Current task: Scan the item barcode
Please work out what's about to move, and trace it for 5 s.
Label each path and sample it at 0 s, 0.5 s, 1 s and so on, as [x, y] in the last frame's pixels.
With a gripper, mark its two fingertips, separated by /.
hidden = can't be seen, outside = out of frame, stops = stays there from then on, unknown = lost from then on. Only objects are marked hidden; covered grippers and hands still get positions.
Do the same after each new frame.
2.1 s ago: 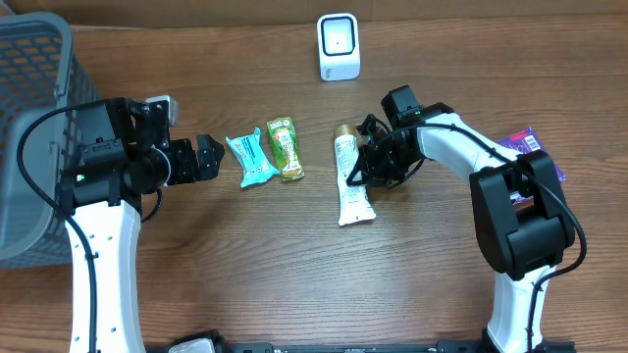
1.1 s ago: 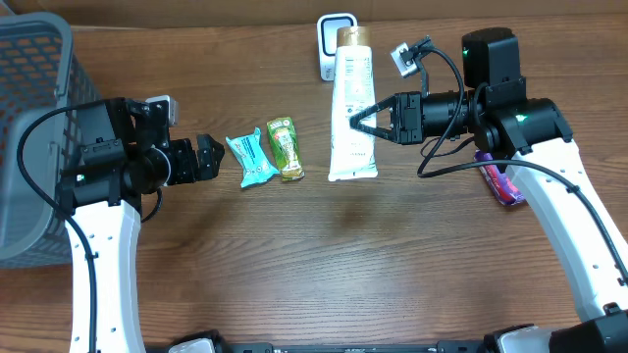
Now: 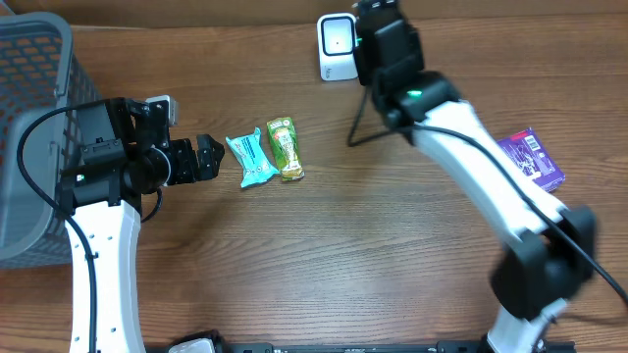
white tube with gold cap: hidden [361, 29] [364, 32] [367, 36] [354, 48] [411, 81] [495, 125] [511, 155] stops
purple packet: [521, 166] [521, 166] [521, 166] [521, 166] [521, 166] [520, 167] [520, 169] [537, 194] stops
robot's right gripper: [387, 36]/[389, 36] [376, 29]/[377, 28] [375, 39]/[376, 38] [382, 45]/[382, 44] [353, 59]/[354, 58] [451, 71]/[453, 72] [494, 129]/[495, 130] [505, 138]/[527, 168] [378, 113]/[416, 123] [295, 160]/[326, 157] [289, 159]/[315, 157]

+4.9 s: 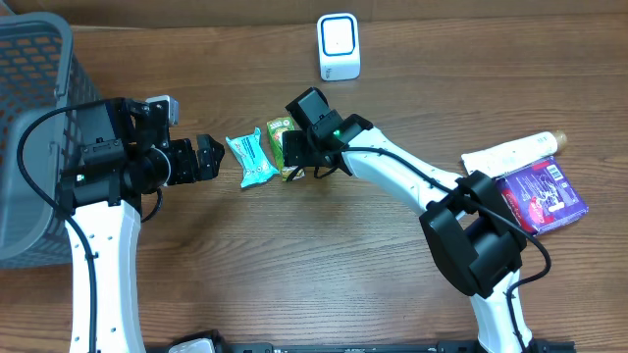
green snack packet: [285, 148] [289, 149] [334, 153] [373, 151] [380, 158] [381, 156] [382, 155] [329, 165] [291, 173] [315, 176] [331, 177]
robot's right gripper: [289, 156]/[317, 153] [296, 166]/[307, 166] [352, 168]/[354, 168] [369, 169]/[385, 163] [337, 190]/[365, 174] [368, 180]/[397, 165] [384, 174]/[397, 167] [390, 175]/[390, 175] [293, 184]/[293, 184] [313, 191]/[334, 198] [327, 174]/[367, 166]

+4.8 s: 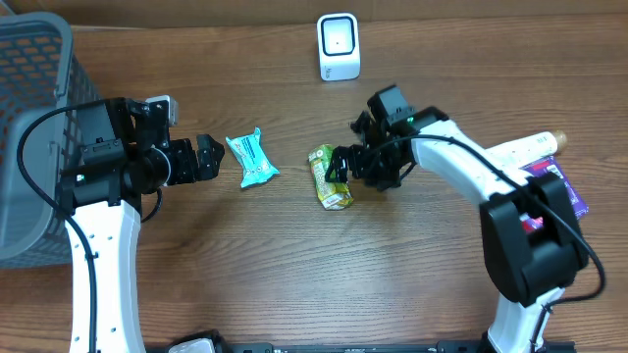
green snack packet: [330, 177] [333, 176] [337, 174] [345, 169] [352, 154] [355, 124] [359, 93] [359, 72] [354, 65] [363, 44] [358, 37]
robot's right gripper: [329, 185]/[367, 185] [313, 203]/[347, 188] [338, 189]/[355, 185] [349, 180]/[377, 176] [357, 187]/[359, 186] [345, 192]/[345, 192] [361, 137]/[361, 137] [374, 78]/[374, 78] [375, 72]/[375, 72] [376, 70]/[376, 70] [373, 52]/[373, 52]

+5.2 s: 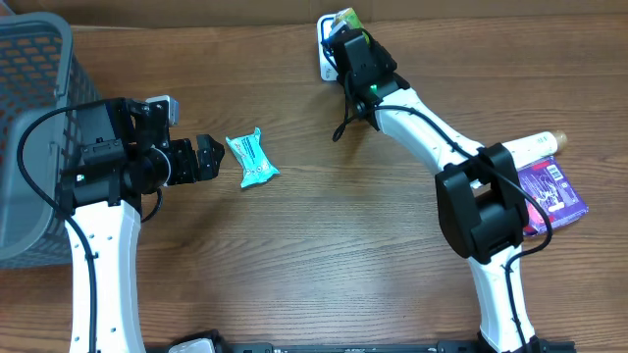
green snack packet: [356, 34] [351, 38] [348, 36] [346, 32] [344, 49] hidden hidden [493, 183] [492, 182] stops
purple packet: [541, 195] [541, 195] [541, 195] [541, 195] [541, 195] [541, 195] [544, 201] [550, 211] stops
robot's right gripper: [373, 58]/[373, 58] [364, 63]/[364, 63] [368, 55]/[368, 55] [367, 47]/[367, 47] [370, 61]/[370, 61] [373, 56]/[373, 56] [522, 134]/[522, 134] [515, 161]/[519, 166] [424, 79]/[456, 105] [279, 125]/[316, 128] [261, 163]/[286, 161]

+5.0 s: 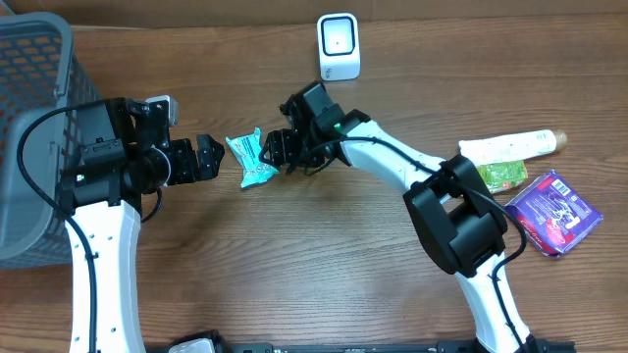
teal packet: [252, 159] [256, 161] [291, 167] [341, 163] [351, 162] [351, 161] [337, 165] [315, 171] [286, 189] stops
robot's right gripper: [262, 162]/[288, 161] [266, 174]/[272, 172] [321, 188]/[324, 186] [381, 160]/[398, 145] [320, 149]/[353, 128] [319, 164]/[346, 148] [342, 164]/[350, 159] [349, 170]/[349, 170] [327, 147]/[327, 147] [285, 165]/[324, 140] [268, 203]/[292, 173]

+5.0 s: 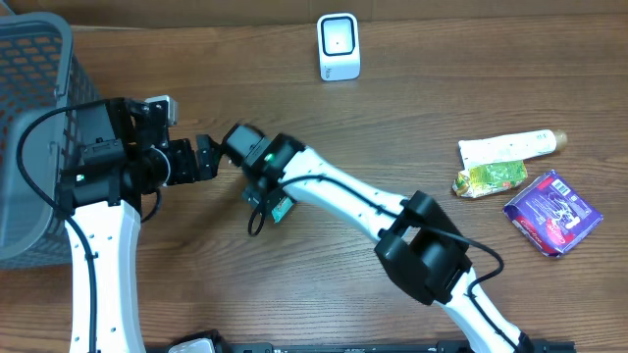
teal packet: [285, 190] [288, 187] [309, 170] [341, 144] [311, 167] [275, 190] [275, 190] [274, 191] [272, 196] [334, 177] [389, 172]
robot's right gripper: [268, 203]/[292, 173] [275, 206]/[292, 180] [300, 180]/[311, 166] [327, 156]/[328, 156] [306, 154]/[306, 153] [299, 147]/[323, 139] [283, 185]/[305, 185] [279, 179]/[300, 180] [282, 190]/[282, 190] [353, 165]/[354, 165] [400, 160]/[401, 160]

